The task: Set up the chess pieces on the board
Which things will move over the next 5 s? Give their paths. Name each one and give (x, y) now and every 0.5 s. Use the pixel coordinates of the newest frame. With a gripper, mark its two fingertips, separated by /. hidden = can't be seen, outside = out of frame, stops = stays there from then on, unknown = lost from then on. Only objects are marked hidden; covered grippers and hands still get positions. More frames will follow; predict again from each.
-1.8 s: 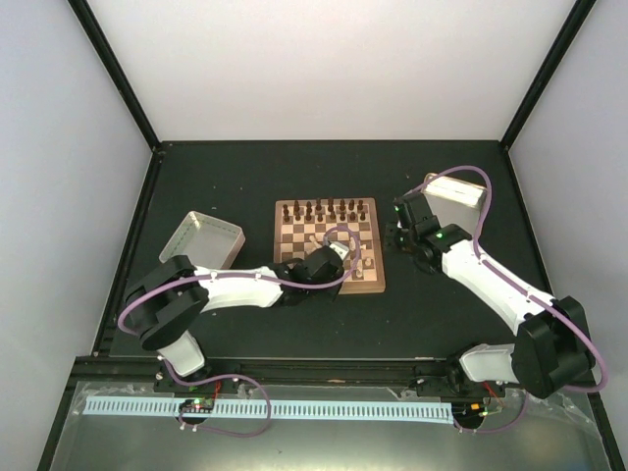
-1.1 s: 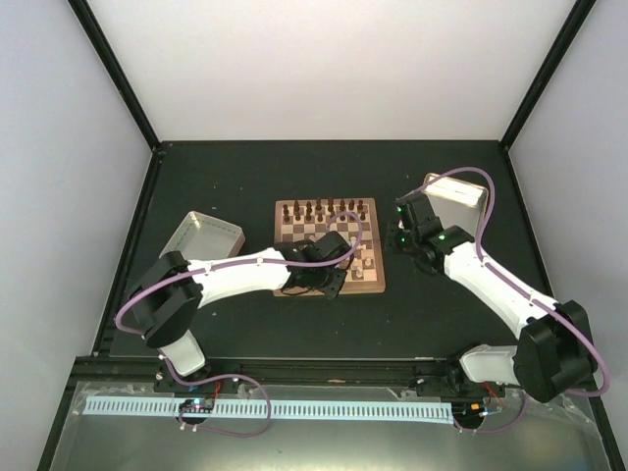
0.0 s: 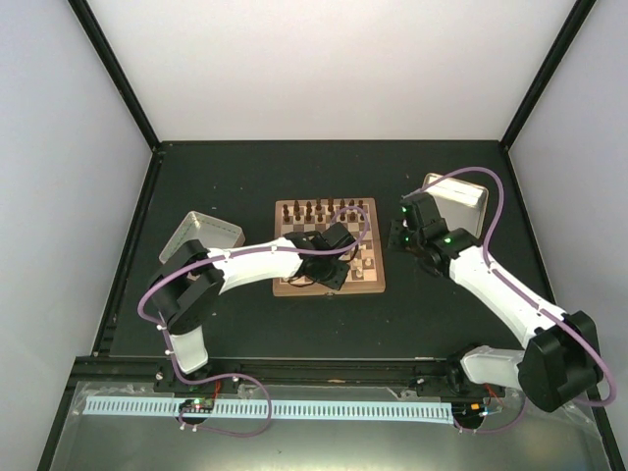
left gripper: (334, 273)/(343, 271) (345, 271)/(354, 267) (361, 268)/(368, 263) (366, 272)/(373, 267) (369, 275)/(377, 270) (369, 275)/(377, 270) (368, 275)/(378, 269) (345, 263)/(353, 254) (292, 255)/(295, 243) (274, 255)/(277, 241) (277, 254)/(279, 241)
right gripper: (391, 242)/(391, 227) (406, 241)/(409, 225) (418, 239)/(424, 222) (422, 243)/(428, 227) (425, 245)/(430, 230) (425, 245)/(430, 230) (424, 245)/(429, 230) (408, 241)/(412, 224) (361, 239)/(359, 224) (325, 248)/(321, 236) (328, 255)/(323, 245)

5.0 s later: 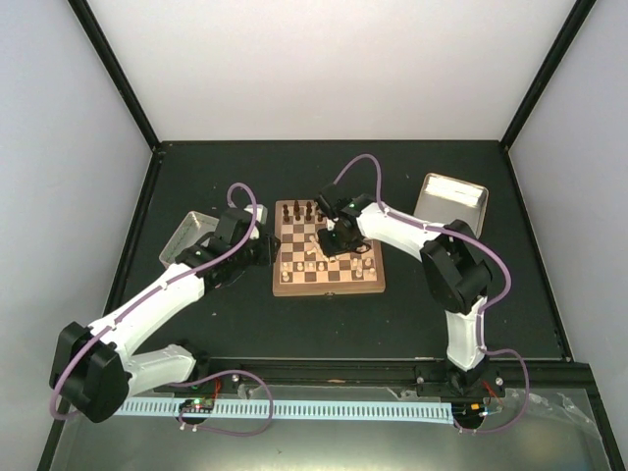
tall white chess piece: (331, 252) (331, 252) hidden (323, 237) (325, 236) hidden hidden hidden (323, 236) (325, 246) (333, 237)
left gripper: (277, 254)/(280, 241) (279, 253)/(282, 241) (290, 252)/(293, 243) (304, 248)/(307, 241) (314, 242)/(317, 235) (323, 240)/(322, 233) (326, 242)/(324, 234) (326, 244)/(323, 235) (328, 248)/(324, 240) (330, 256)/(326, 250) (324, 250)/(325, 245)
right gripper: (328, 255)/(323, 245) (328, 254)/(324, 245) (326, 243)/(324, 235) (324, 233)/(321, 224) (323, 229)/(320, 219) (320, 228)/(316, 219) (320, 230)/(317, 223) (324, 235)/(323, 227) (327, 239)/(326, 231) (326, 242)/(324, 235) (335, 234)/(333, 228)

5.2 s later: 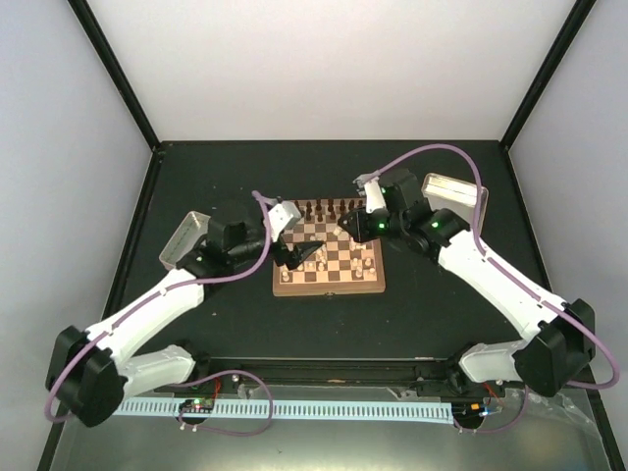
tall white chess piece: (339, 231) hidden hidden hidden hidden (336, 272) stops
left gripper: (321, 246)/(324, 241) (265, 220)/(272, 206) (263, 228)/(269, 215) (264, 228)/(270, 216) (265, 229)/(271, 217) (266, 230)/(271, 218) (268, 232)/(272, 221) (271, 234)/(275, 223) (272, 235)/(276, 224) (275, 235)/(279, 226) (284, 238)/(287, 230)
right gripper: (341, 229)/(339, 222) (339, 269)/(335, 258) (334, 279)/(330, 269) (335, 279)/(331, 269) (333, 274)/(328, 262) (323, 264)/(318, 249) (314, 258)/(310, 244) (314, 256)/(310, 244) (316, 257)/(312, 246) (318, 256)/(313, 245) (317, 250)/(313, 240)

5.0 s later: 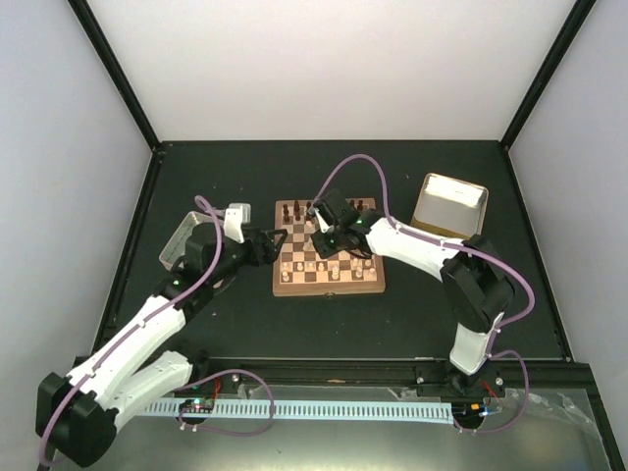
slender white chess piece: (309, 244) (311, 229) (313, 231) (312, 232) (302, 227) (297, 230) (298, 228) (300, 224) (300, 219) (295, 219) (300, 251)
left gripper: (284, 238)/(287, 230) (305, 237)/(307, 229) (311, 232)/(315, 223) (309, 231)/(313, 222) (301, 228)/(307, 219) (297, 232)/(303, 223) (297, 231)/(302, 220) (297, 227)/(303, 215) (296, 222)/(303, 211) (291, 223)/(299, 211) (298, 251)/(304, 239)
right gripper: (317, 250)/(313, 240) (321, 243)/(317, 235) (320, 244)/(316, 236) (321, 246)/(316, 239) (327, 251)/(323, 242) (331, 253)/(326, 243) (326, 250)/(324, 239) (307, 241)/(313, 229) (299, 232)/(307, 222) (300, 231)/(306, 222) (329, 234)/(332, 227)

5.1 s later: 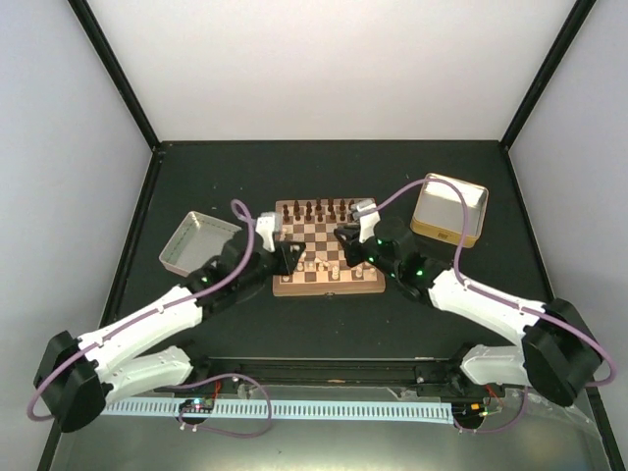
slender white chess piece: (301, 258) (287, 239) (284, 235) (284, 235) (284, 235) hidden hidden hidden hidden hidden hidden
left gripper: (299, 257)/(305, 244) (309, 271)/(317, 266) (316, 277)/(325, 274) (317, 277)/(326, 273) (321, 276)/(331, 267) (319, 275)/(329, 270) (318, 275)/(328, 272) (317, 274)/(327, 271) stops
right gripper: (336, 235)/(338, 228) (361, 240)/(359, 229) (366, 243)/(362, 231) (367, 243)/(363, 231) (370, 241)/(368, 228) (377, 245)/(379, 229) (381, 247)/(383, 230) (381, 247)/(383, 230) (381, 247)/(383, 230) (379, 247)/(381, 230) (375, 245)/(376, 229)

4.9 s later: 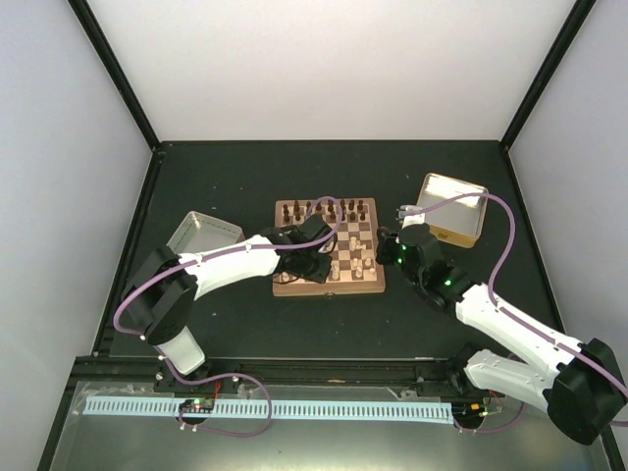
white chess pawn: hidden hidden (329, 228) (324, 230) (321, 231) (318, 234) (311, 243) hidden hidden hidden hidden
left gripper: (318, 272)/(328, 269) (319, 264)/(325, 255) (316, 256)/(321, 246) (323, 245)/(316, 234) (326, 238)/(318, 228) (320, 238)/(317, 232) (311, 250)/(308, 243) (319, 248)/(323, 242) (334, 246)/(340, 241) (344, 255)/(351, 250) (342, 265)/(349, 261)
right gripper: (378, 246)/(380, 230) (365, 237)/(363, 226) (339, 230)/(337, 222) (326, 231)/(324, 224) (324, 232)/(321, 225) (328, 231)/(324, 222) (342, 227)/(334, 217) (366, 228)/(362, 214) (394, 237)/(395, 220) (411, 247)/(416, 229) (410, 249)/(415, 232)

